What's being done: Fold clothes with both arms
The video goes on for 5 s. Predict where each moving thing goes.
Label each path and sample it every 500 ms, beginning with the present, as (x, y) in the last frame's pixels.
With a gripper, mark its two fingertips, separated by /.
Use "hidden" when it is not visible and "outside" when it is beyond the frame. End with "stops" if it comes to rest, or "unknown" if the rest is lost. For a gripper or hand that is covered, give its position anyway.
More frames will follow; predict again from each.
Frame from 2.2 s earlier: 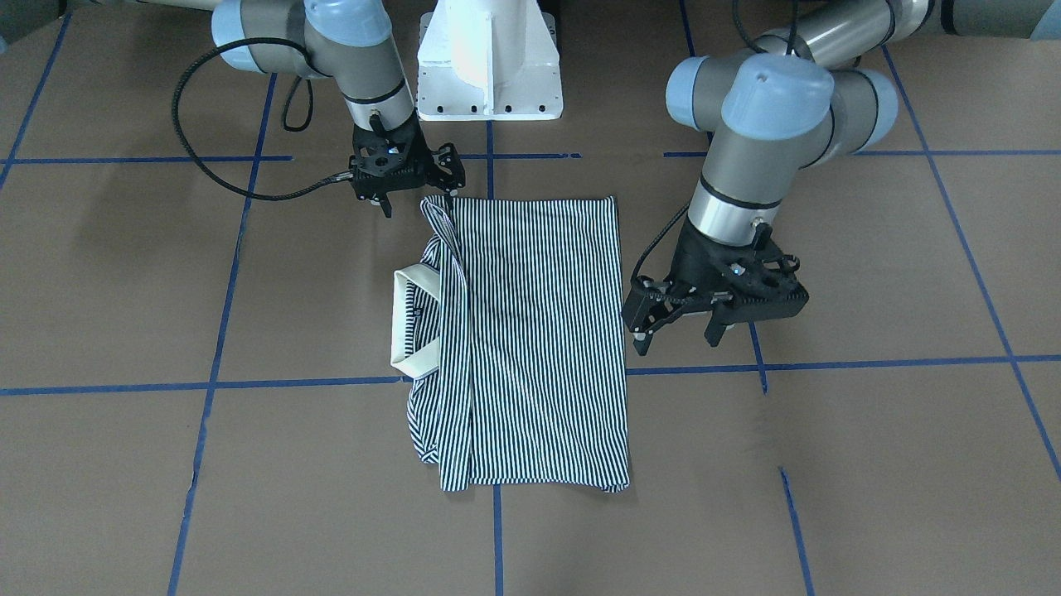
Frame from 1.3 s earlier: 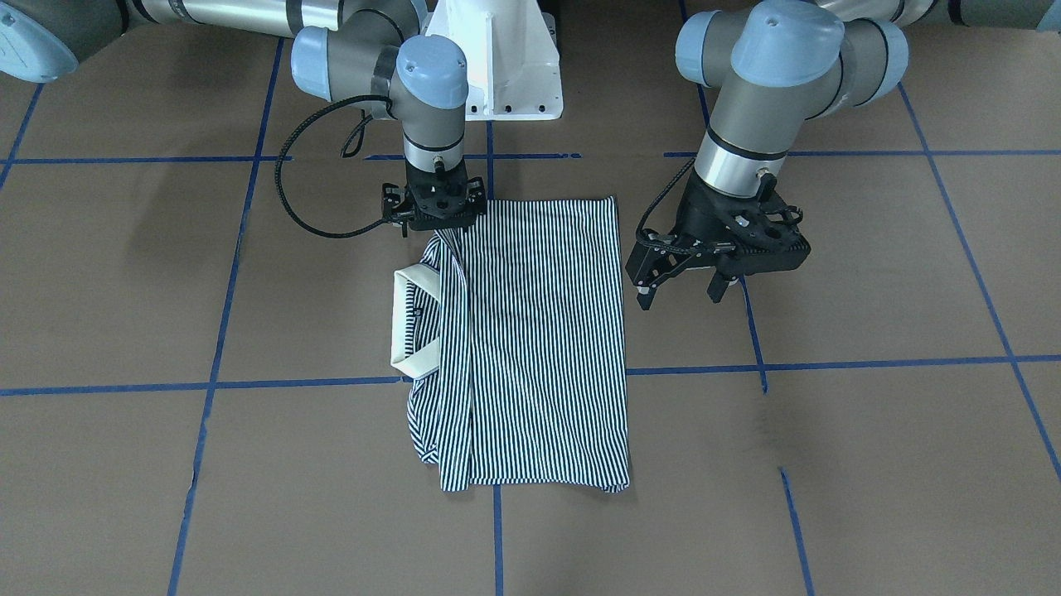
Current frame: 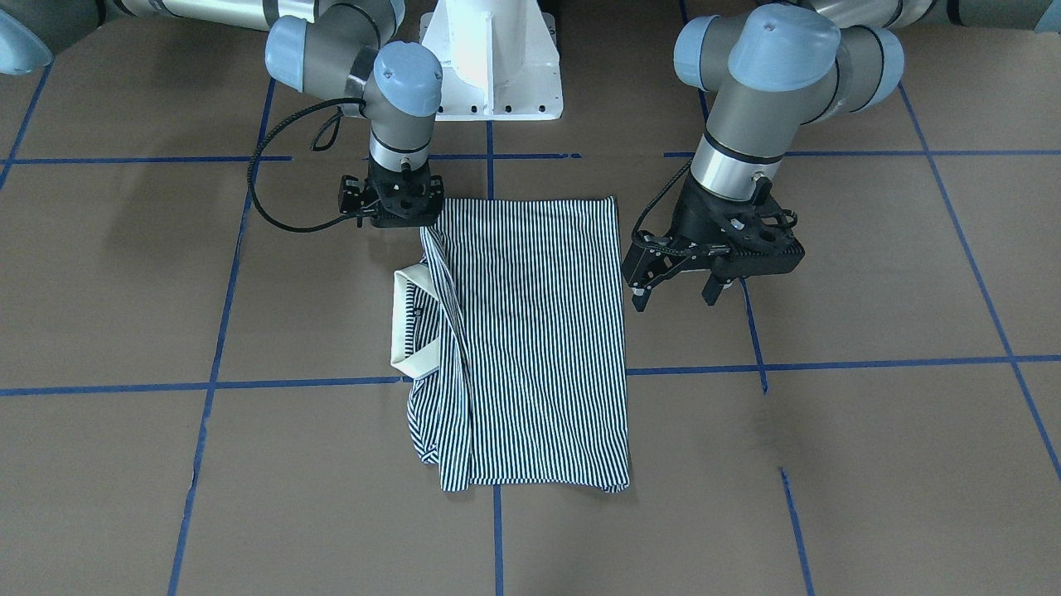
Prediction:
robot's right gripper: (416, 222)/(362, 224) (398, 215)/(341, 219) (451, 261)/(394, 269) (464, 270)/(408, 278) (458, 271)/(402, 279) (440, 274)/(385, 280) (358, 265)/(299, 270) (392, 280)/(330, 288) (452, 336)/(394, 347) (462, 340)/(404, 351) (462, 339)/(404, 350)

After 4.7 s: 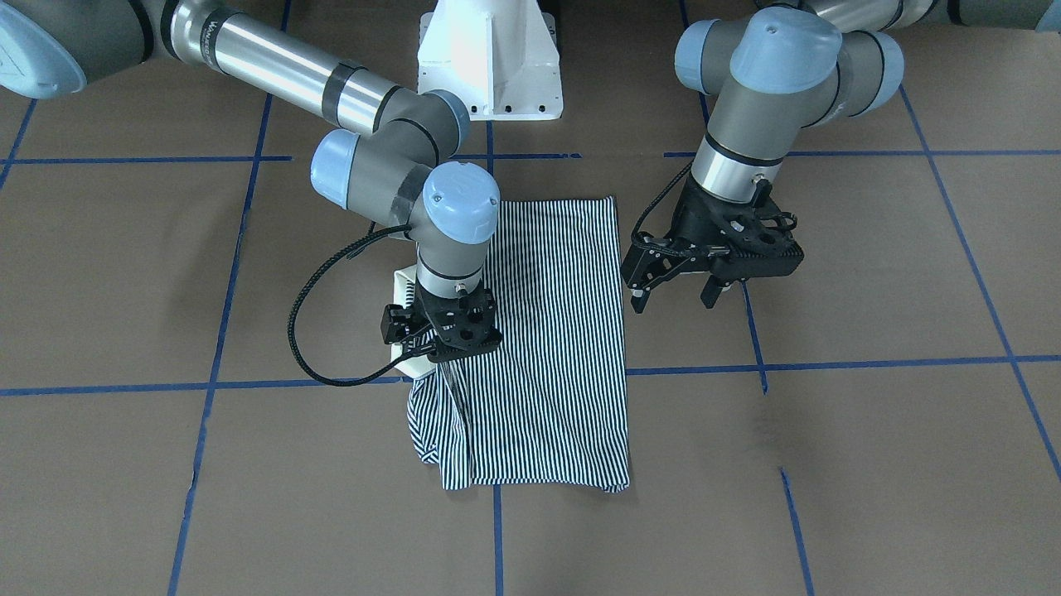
robot's right gripper: (464, 339)/(406, 350) (457, 339)/(400, 350) (449, 341)/(392, 351) (442, 343)/(384, 352) (396, 346)/(336, 355) (353, 354)/(289, 366) (412, 377)/(347, 392) (450, 419)/(387, 435) (457, 437)/(395, 453) (439, 448)/(376, 463) (371, 485)/(302, 506)

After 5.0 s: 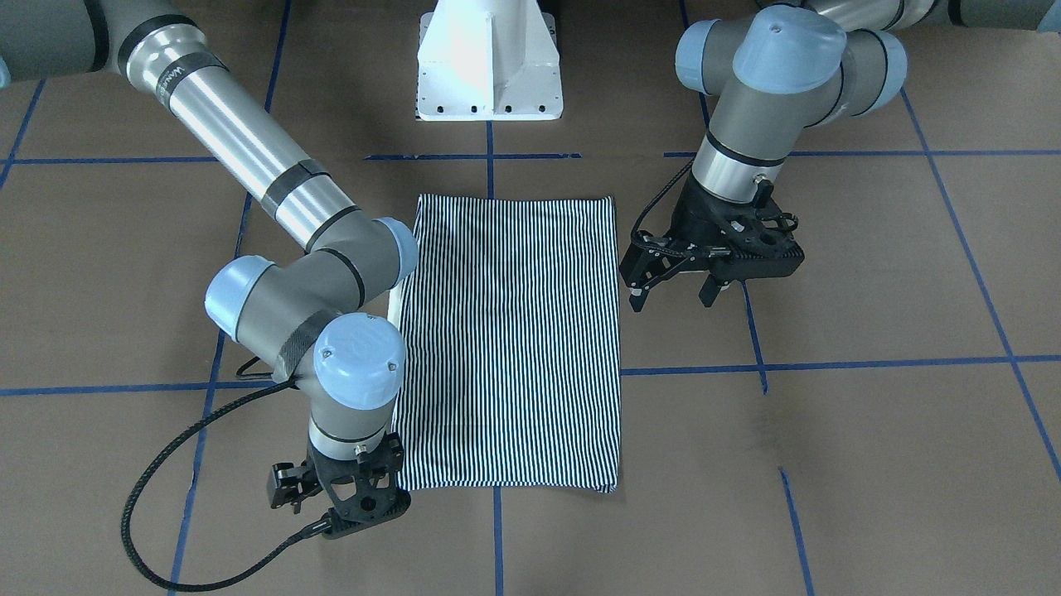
robot's left gripper: (701, 304)/(636, 307) (701, 297)/(637, 300) (676, 229)/(624, 239) (618, 193)/(578, 214) (627, 192)/(592, 216) (626, 201)/(594, 223) (619, 201)/(589, 221) (611, 205)/(591, 219) (599, 211)/(598, 212) (601, 195)/(600, 195) (599, 188)/(598, 188)
robot's right gripper: (370, 485)/(301, 507) (392, 458)/(320, 483) (407, 353)/(337, 366) (413, 289)/(348, 293) (423, 280)/(359, 284) (428, 279)/(364, 282) (428, 279)/(364, 282) (428, 278)/(364, 282) (426, 279)/(362, 282) (423, 257)/(362, 256) (452, 207)/(404, 189)

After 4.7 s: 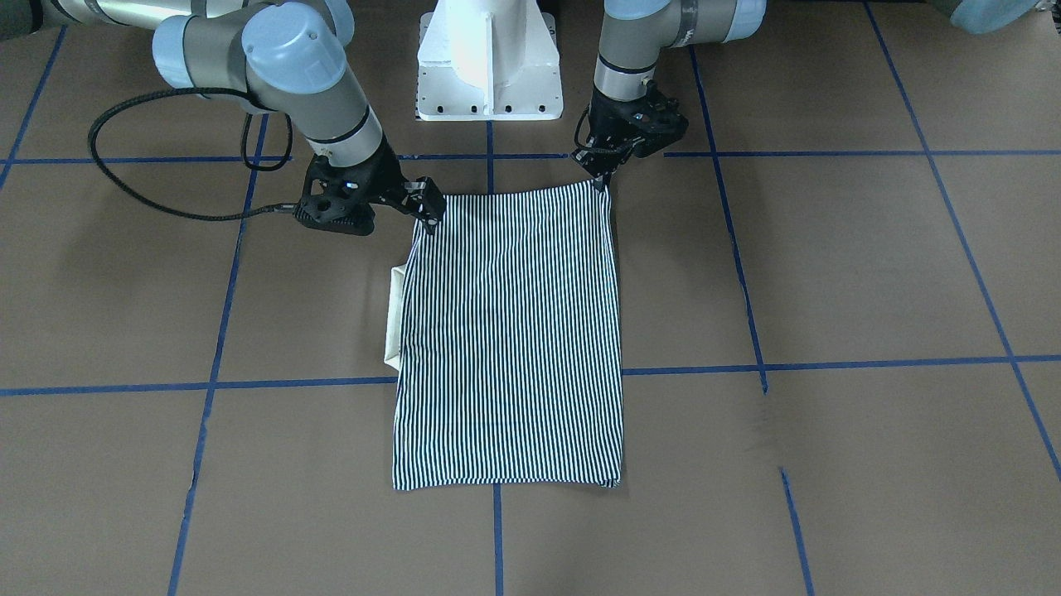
striped shirt with white collar: (507, 338) (507, 338) (507, 338) (507, 338) (507, 338) (507, 337) (507, 334) (507, 330) (508, 320) (509, 286) (511, 252)
robot's left gripper: (601, 189)/(599, 190) (599, 188)/(598, 189) (598, 188)/(597, 188) (599, 187)/(597, 188) (599, 187)/(598, 188) (600, 188)/(599, 188) (601, 188)/(600, 188) (599, 187)/(598, 188) (597, 185)/(596, 185) (585, 141)/(584, 141) (579, 100)/(577, 100)
robot's right gripper: (432, 230)/(375, 222) (461, 197)/(418, 176) (469, 206)/(431, 181) (479, 219)/(443, 190) (472, 223)/(436, 192) (469, 226)/(434, 194) (462, 222)/(442, 204) (455, 213)/(452, 209) (458, 204)/(456, 203) (442, 174)/(440, 172) (446, 149)/(444, 148)

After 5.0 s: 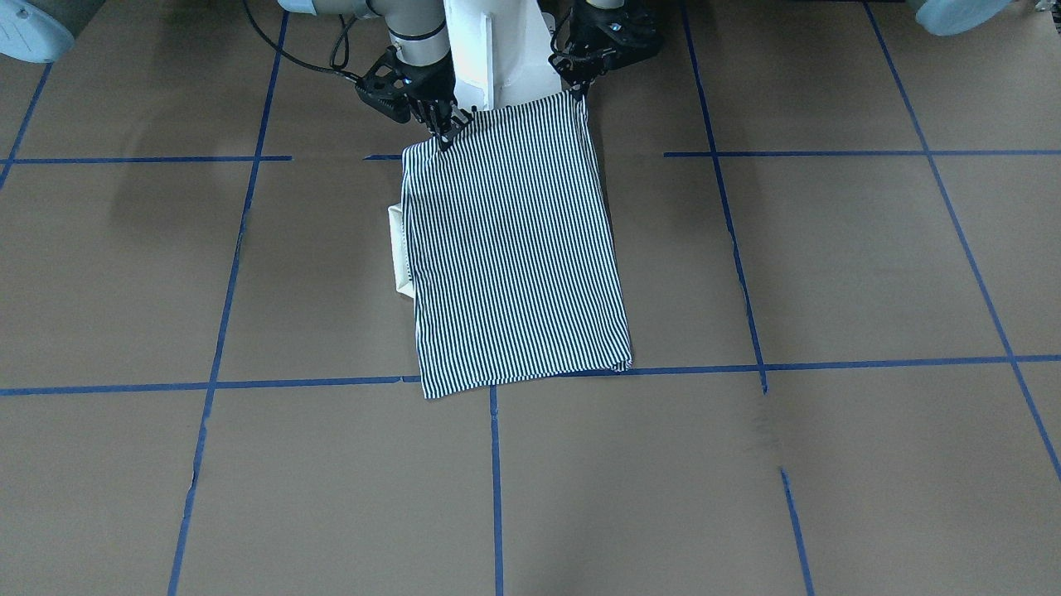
striped shirt with white collar: (511, 252) (515, 275) (519, 298) (521, 314) (521, 322) (520, 326) stops
robot's left gripper: (579, 100)/(577, 100) (595, 146)/(594, 146) (623, 219)/(622, 220) (627, 247)/(625, 247) (623, 287)/(621, 289) (735, 423)/(693, 456) (763, 404)/(711, 434) (823, 331)/(757, 343) outside/(979, 308) outside outside
robot's right gripper: (446, 150)/(444, 148) (450, 185)/(448, 184) (471, 264)/(468, 263) (473, 319)/(470, 318) (477, 349)/(473, 347) (476, 420)/(447, 403) (465, 436)/(409, 408) (336, 395)/(270, 377) (30, 337)/outside outside outside

